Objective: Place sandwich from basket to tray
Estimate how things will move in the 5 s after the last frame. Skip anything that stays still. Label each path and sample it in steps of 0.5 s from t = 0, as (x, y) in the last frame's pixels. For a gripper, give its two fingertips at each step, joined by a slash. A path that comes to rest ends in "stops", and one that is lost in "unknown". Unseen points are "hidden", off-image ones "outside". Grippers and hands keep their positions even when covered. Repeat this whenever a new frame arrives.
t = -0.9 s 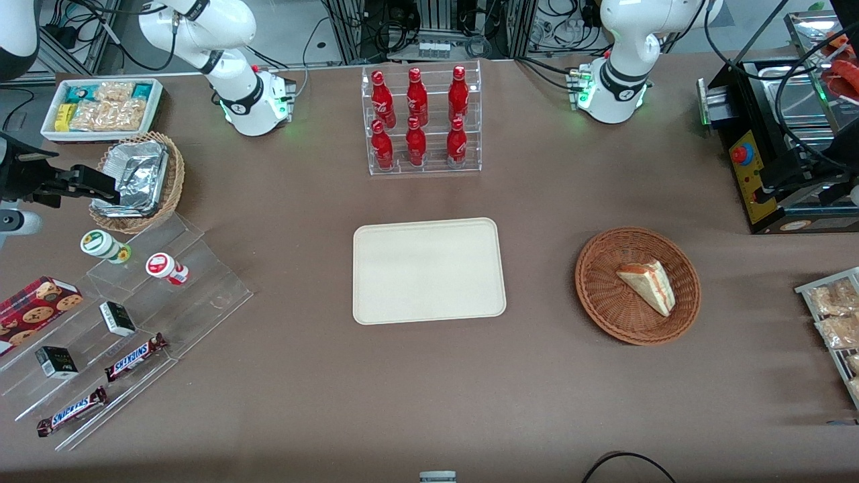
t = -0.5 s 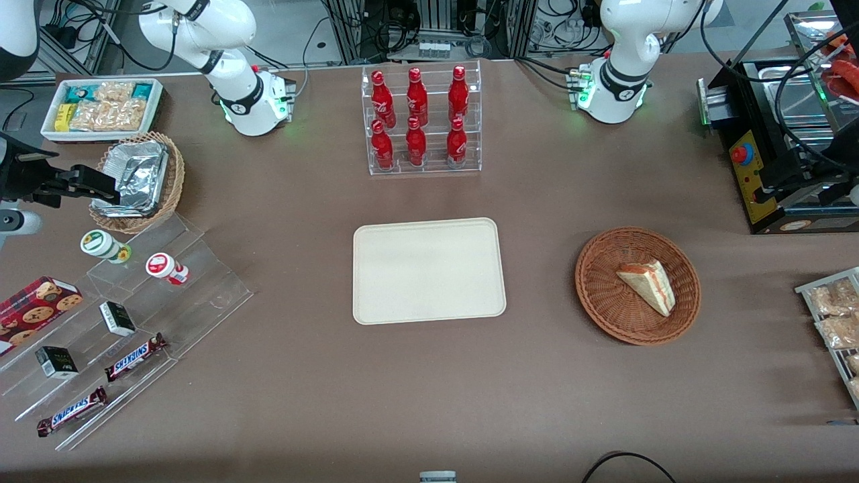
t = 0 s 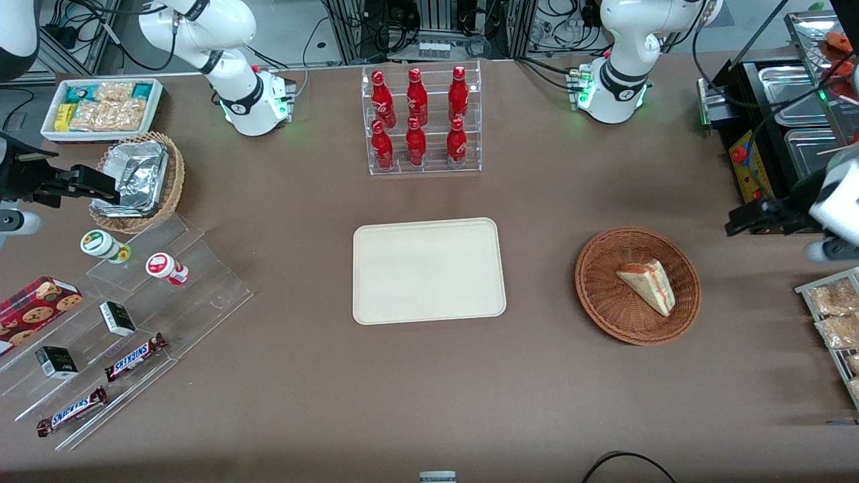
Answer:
triangular sandwich: (650, 284) (650, 284) (650, 284) (650, 284) (650, 284) (650, 284) (650, 284) (653, 281) (654, 278) (588, 279) (522, 280)
gripper: (728, 232)/(780, 230) (689, 277)/(731, 269) (668, 287)/(702, 271) (657, 288)/(687, 270) (642, 286)/(672, 268) (637, 288)/(666, 270) (634, 287)/(662, 270) (642, 284)/(653, 277) (655, 271)/(661, 267) (598, 263)/(605, 261) (514, 262)/(521, 262)

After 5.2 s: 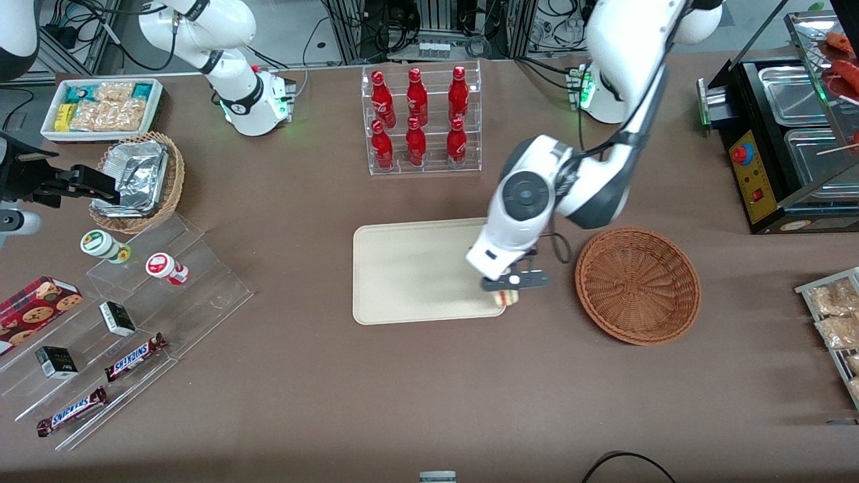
triangular sandwich: (503, 279) (447, 279) (428, 275) stops
gripper: (495, 263)/(502, 263) (440, 263)/(447, 262) (424, 261)/(431, 261) (425, 263)/(433, 263) (408, 264)/(441, 264) (442, 253)/(484, 248) (535, 235)/(582, 224) (662, 189)/(712, 181) (727, 193)/(780, 184) (731, 213)/(786, 213) (735, 206)/(792, 207)

